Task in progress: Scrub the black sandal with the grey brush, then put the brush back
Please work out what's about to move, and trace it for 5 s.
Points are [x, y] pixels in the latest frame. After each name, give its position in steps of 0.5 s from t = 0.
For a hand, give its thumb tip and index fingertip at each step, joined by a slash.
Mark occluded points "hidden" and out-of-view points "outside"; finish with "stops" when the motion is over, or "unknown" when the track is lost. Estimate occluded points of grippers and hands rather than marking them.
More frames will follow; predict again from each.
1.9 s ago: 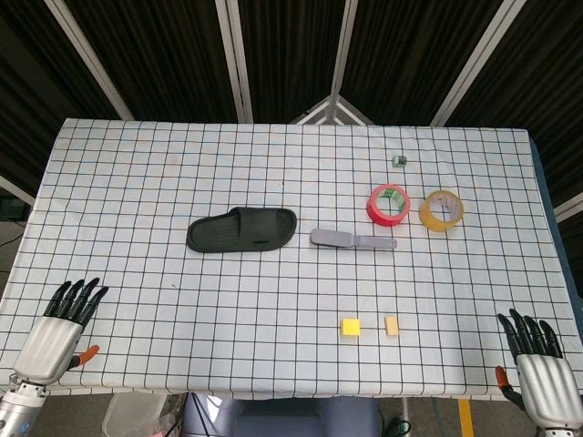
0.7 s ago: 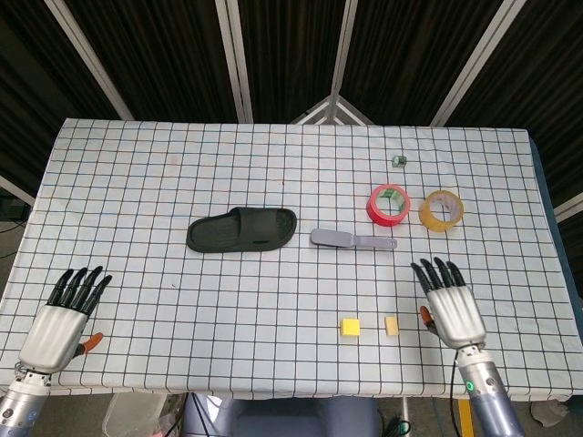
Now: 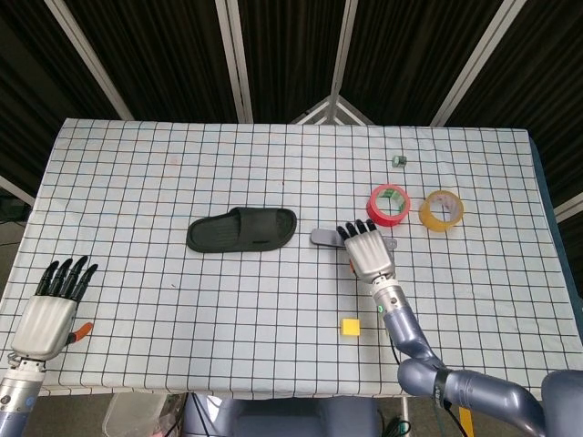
grey brush: [353, 240] [353, 240] [353, 240] [353, 239] [353, 239] [353, 239] [352, 237] [341, 233] [321, 227] [295, 232] [287, 231]
left robot hand: [91, 324]/[97, 265] [87, 319]/[89, 259] [84, 319]/[85, 258] [84, 318]/[85, 258] [84, 318]/[84, 257] [87, 318]/[89, 258] [98, 311]/[105, 255] [135, 285]/[148, 238] [166, 269]/[183, 228] [163, 263]/[176, 223] [170, 259]/[187, 221]
right robot hand: [352, 261]/[338, 228] [333, 252]/[322, 222] [332, 252]/[319, 222] [332, 251]/[322, 224] [333, 249]/[322, 225] [332, 248]/[321, 225] [330, 247]/[320, 223] [319, 243]/[310, 218] [298, 238]/[297, 209] [274, 244]/[265, 218] [266, 243]/[257, 218]

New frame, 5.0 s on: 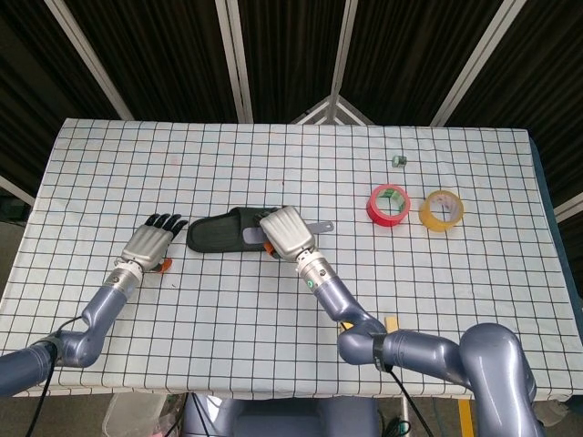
grey brush: [287, 231] [294, 229] [290, 226] [278, 228] [262, 234] [260, 229] [270, 222] [287, 218] [266, 225] [280, 222] [300, 214]
black sandal: [242, 230] [241, 230] [241, 226] [240, 224] [240, 224] [239, 224] stops
left robot hand: [170, 259]/[187, 221] [179, 264]/[198, 226] [181, 262]/[199, 226] [184, 259]/[200, 225] [182, 263]/[198, 227] [181, 264]/[196, 228] stops
right robot hand: [266, 243]/[257, 218] [272, 239]/[263, 215] [268, 237]/[259, 211] [257, 237]/[251, 211] [241, 244]/[234, 219] [239, 239]/[230, 212] [249, 232]/[241, 207] [266, 226]/[259, 202] [245, 235]/[236, 210] [259, 230]/[251, 205] [278, 221]/[271, 198]

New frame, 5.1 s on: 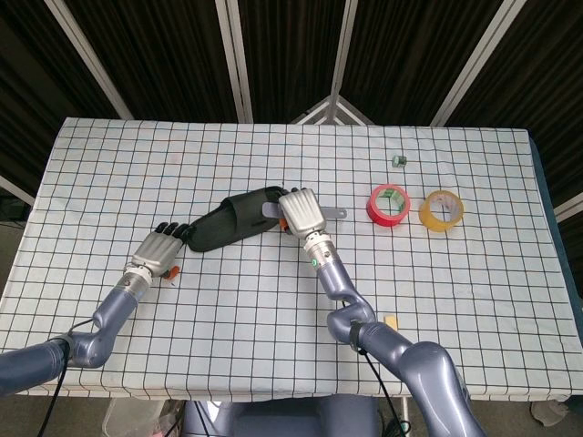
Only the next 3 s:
grey brush: [303, 212] [317, 209] [389, 241] [407, 259] [406, 267] stops
left robot hand: [178, 268]/[195, 228] [185, 277]/[202, 221] [127, 310]/[130, 248] [120, 319]/[121, 260] [118, 322]/[120, 262] [116, 325]/[119, 264] [112, 330]/[114, 269]
right robot hand: [281, 219]/[274, 197] [294, 218]/[289, 192] [364, 246]/[362, 220] [383, 264]/[379, 239] [382, 274]/[375, 247] [383, 280]/[370, 243] [394, 288]/[383, 242]

